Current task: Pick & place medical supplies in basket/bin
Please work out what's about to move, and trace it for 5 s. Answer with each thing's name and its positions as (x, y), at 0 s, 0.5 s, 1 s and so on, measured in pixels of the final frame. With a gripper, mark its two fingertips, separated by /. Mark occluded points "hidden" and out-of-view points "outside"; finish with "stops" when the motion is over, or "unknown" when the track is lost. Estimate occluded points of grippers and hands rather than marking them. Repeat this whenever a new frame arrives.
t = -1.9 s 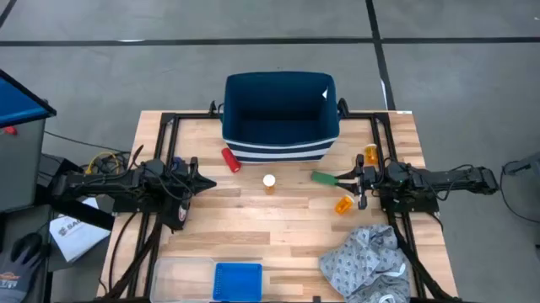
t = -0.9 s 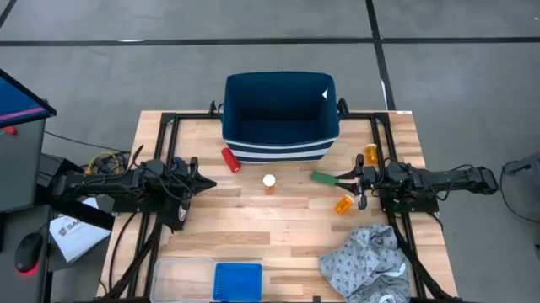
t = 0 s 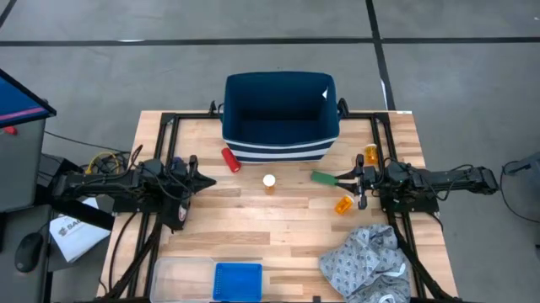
robot's left gripper: (217, 182)/(217, 182) (217, 178)/(217, 178) (213, 168)/(213, 168) (212, 152)/(211, 153) (215, 150)/(214, 151) (218, 156)/(216, 157) (220, 163)/(217, 165) (207, 156)/(193, 164) (201, 150)/(180, 161) (195, 136)/(169, 155) (196, 119)/(174, 142)
robot's right gripper: (334, 183)/(334, 178) (334, 183)/(334, 178) (334, 183)/(334, 178) (334, 182)/(334, 177) (334, 181)/(334, 176) (337, 171)/(336, 168) (337, 174)/(336, 173) (348, 174)/(342, 171) (359, 170)/(349, 167) (355, 178)/(344, 176) (342, 215)/(343, 212)

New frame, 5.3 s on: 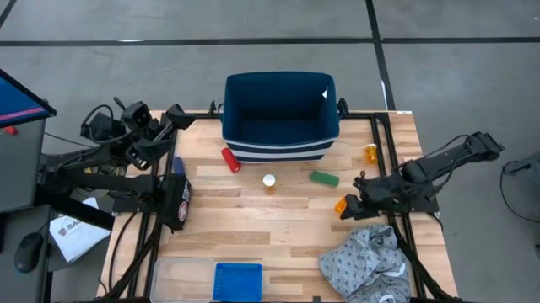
amber pill bottle with white cap: (344, 205) (344, 205) hidden hidden hidden hidden hidden hidden hidden (318, 235) (285, 256)
robot's left gripper: (197, 118)/(176, 141) (206, 123)/(185, 145) stops
robot's right gripper: (341, 218)/(354, 219) (336, 207)/(354, 213) (337, 202)/(355, 208) (334, 203)/(354, 208) (336, 203)/(353, 208) (338, 206)/(353, 209) (338, 209)/(352, 212) (341, 210)/(351, 212) (333, 216)/(342, 217) (309, 239)/(317, 239) (272, 262)/(278, 262)

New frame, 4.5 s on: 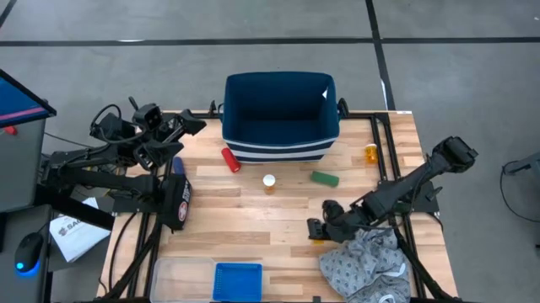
amber pill bottle with white cap: (318, 235) (285, 256) (256, 277) (242, 292) (239, 291) (239, 290) (240, 277) stops
robot's left gripper: (206, 123)/(184, 144) (207, 124)/(186, 145) (209, 127)/(188, 146) (212, 137)/(189, 156) (212, 142)/(187, 160) (211, 142)/(186, 160) (211, 144)/(185, 162) (213, 161)/(186, 177) (211, 171)/(181, 186) stops
robot's right gripper: (309, 239)/(317, 239) (272, 262)/(278, 262) (252, 285)/(259, 282) outside/(248, 301) (237, 294)/(248, 290) (238, 293)/(249, 289) (244, 286)/(258, 279) (301, 253)/(316, 243) (322, 223)/(338, 215) (355, 185)/(372, 186) (362, 157)/(379, 161)

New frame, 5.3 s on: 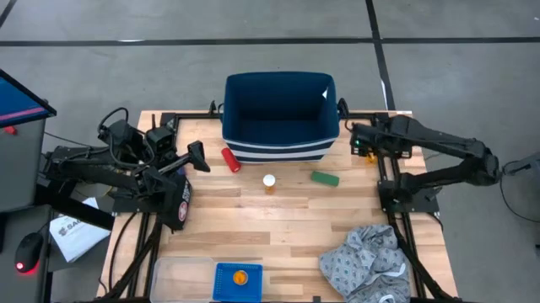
amber pill bottle with white cap: (371, 154) (371, 154) (371, 154) (371, 154) (371, 154) (371, 154) (371, 154) (371, 154) (372, 154) (373, 153) (372, 142)
robot's left gripper: (210, 170)/(179, 187) (216, 168)/(188, 186) (220, 169)/(193, 187) (220, 170)/(193, 186) (220, 169)/(193, 186) (217, 167)/(188, 184) stops
robot's right gripper: (366, 150)/(384, 151) (366, 147)/(383, 147) (370, 156)/(387, 161) (364, 154)/(380, 157) (366, 155)/(381, 157) (365, 155)/(381, 155) (365, 158)/(380, 157) (365, 156)/(376, 156) (364, 158)/(374, 158) (370, 158)/(379, 159) (366, 145)/(375, 148)

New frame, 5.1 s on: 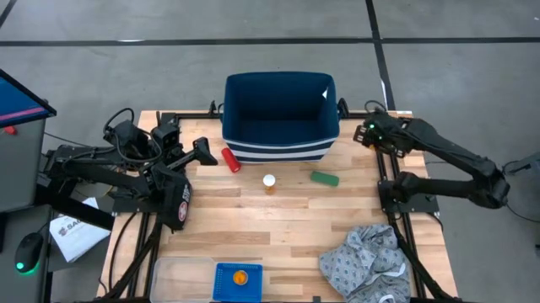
amber pill bottle with white cap: (372, 140) (364, 139) (343, 169) (316, 209) (289, 248) (265, 277) (247, 290) (252, 284) stops
robot's left gripper: (217, 163)/(189, 180) (217, 163)/(189, 180) (217, 163)/(189, 179) (214, 173)/(182, 189) (211, 182)/(178, 197) (215, 184)/(184, 199) (215, 191)/(184, 205) (211, 200)/(178, 213) (210, 202)/(177, 214) (209, 202)/(177, 214) (198, 215)/(161, 222)
robot's right gripper: (365, 141)/(374, 145) (355, 141)/(362, 145) (336, 170)/(342, 173) (305, 219)/(309, 221) (285, 262)/(288, 264) (259, 291)/(263, 291) (243, 297)/(250, 298) (247, 288)/(256, 288) (246, 283)/(257, 283) (238, 258)/(249, 255) (256, 212)/(270, 211)

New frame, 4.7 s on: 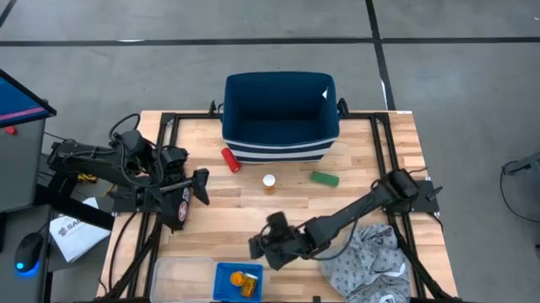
robot's left gripper: (208, 204)/(176, 214) (190, 222)/(152, 228) (187, 221)/(146, 226) (187, 217)/(145, 223) stops
robot's right gripper: (250, 239)/(262, 235) (259, 193)/(276, 194) (260, 179)/(280, 181) (261, 174)/(280, 176) (260, 179)/(279, 179) (262, 184)/(278, 184) (264, 182)/(279, 182) (264, 183)/(279, 183) (262, 180)/(277, 180) (265, 179)/(276, 179) (266, 188)/(277, 187)

